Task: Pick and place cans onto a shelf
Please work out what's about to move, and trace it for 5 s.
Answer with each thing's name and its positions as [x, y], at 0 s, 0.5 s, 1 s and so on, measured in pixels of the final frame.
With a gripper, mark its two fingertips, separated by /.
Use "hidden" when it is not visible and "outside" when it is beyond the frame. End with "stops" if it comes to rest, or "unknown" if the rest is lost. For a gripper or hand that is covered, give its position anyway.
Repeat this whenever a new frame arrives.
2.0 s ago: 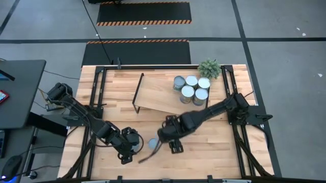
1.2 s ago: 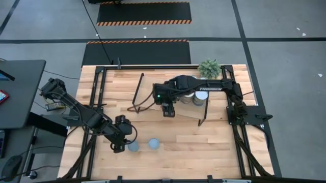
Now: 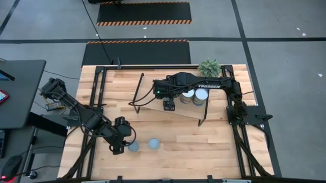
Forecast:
robot's left gripper: [130, 135]/[130, 143] [131, 135]/[131, 144] [131, 135]/[131, 144] [131, 135]/[131, 144] [131, 135]/[131, 144] [131, 135]/[131, 144] [131, 136]/[130, 144] [128, 139]/[128, 147] [124, 143]/[124, 152] [124, 144]/[124, 153] [127, 147]/[127, 156]
robot's right gripper: [166, 102]/[167, 89] [167, 99]/[168, 86] [164, 94]/[167, 80] [159, 88]/[163, 76] [165, 91]/[166, 79] [168, 92]/[169, 80] [158, 98]/[159, 85] [159, 126]/[159, 112] [153, 151]/[152, 137] stops

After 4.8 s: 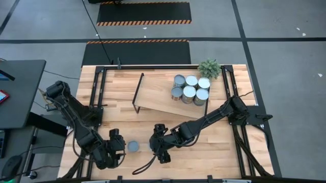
small can with grey lid: [153, 144] [153, 144] [153, 144] [153, 144] [153, 144] [153, 145] [150, 146] [145, 134] [147, 111] [156, 91] [163, 79]
robot's left gripper: [125, 145]/[125, 154] [128, 148]/[128, 157] [128, 147]/[129, 156] [128, 147]/[129, 156] [129, 148]/[129, 157] [128, 149]/[129, 157] [128, 149]/[128, 158] [126, 149]/[128, 157] [125, 141]/[127, 149] [127, 138]/[128, 147] [128, 138]/[129, 146]
robot's right gripper: [153, 154]/[152, 138] [156, 152]/[154, 137] [155, 152]/[151, 138] [154, 152]/[151, 138] [153, 151]/[149, 138] [154, 151]/[151, 140] [151, 151]/[149, 141] [145, 142]/[143, 130] [144, 113]/[144, 101] [152, 87]/[156, 77] [162, 83]/[165, 75]

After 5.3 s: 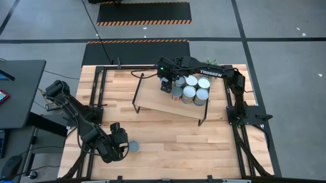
short can with grey lid: [133, 146] [133, 146] [133, 146] [133, 146] [133, 146] [134, 146] [134, 146] [135, 147] [143, 140] [153, 121] [159, 99]
robot's left gripper: [128, 138]/[129, 146] [128, 138]/[129, 146] [126, 139]/[127, 147] [121, 142]/[121, 155] [128, 142]/[129, 155] [129, 141]/[132, 153] [134, 141]/[136, 154] [134, 143]/[137, 152] [142, 144]/[144, 154] [154, 117]/[157, 126] [158, 93]/[163, 102]
robot's right gripper: [163, 84]/[167, 75] [165, 87]/[169, 76] [163, 84]/[167, 73] [161, 84]/[166, 71] [160, 95]/[164, 81] [159, 102]/[163, 88] [158, 103]/[162, 89] [159, 103]/[163, 89] [164, 99]/[169, 84] [175, 96]/[182, 82] [180, 88]/[188, 75]

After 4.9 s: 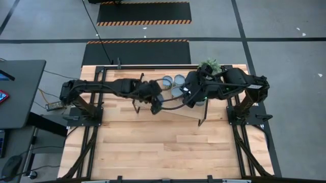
short can with grey lid: [158, 99] [162, 97] [166, 95] stops
robot's left gripper: [157, 96]/[161, 105] [163, 91]/[165, 100] [164, 90]/[167, 100] [163, 90]/[167, 103] [161, 88]/[164, 101] [159, 84]/[162, 98] [155, 88]/[158, 100] [141, 93]/[143, 101] [128, 92]/[129, 96] [119, 90]/[120, 93] [116, 91]/[115, 93]
robot's right gripper: [180, 89]/[188, 75] [180, 90]/[188, 76] [179, 90]/[187, 77] [179, 90]/[187, 77] [178, 90]/[187, 77] [178, 90]/[186, 77] [183, 91]/[191, 78] [189, 97]/[196, 85] [195, 95]/[201, 85] [203, 93]/[206, 85] [208, 92]/[208, 88]

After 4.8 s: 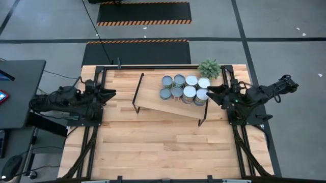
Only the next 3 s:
robot's left gripper: [117, 91]/[117, 93] [118, 92]/[117, 93] [125, 97]/[124, 98] [127, 101]/[127, 104] stops
robot's right gripper: [206, 93]/[207, 87] [211, 92]/[209, 88] [210, 94]/[207, 92] [205, 100]/[207, 91] [207, 97]/[209, 88] stops

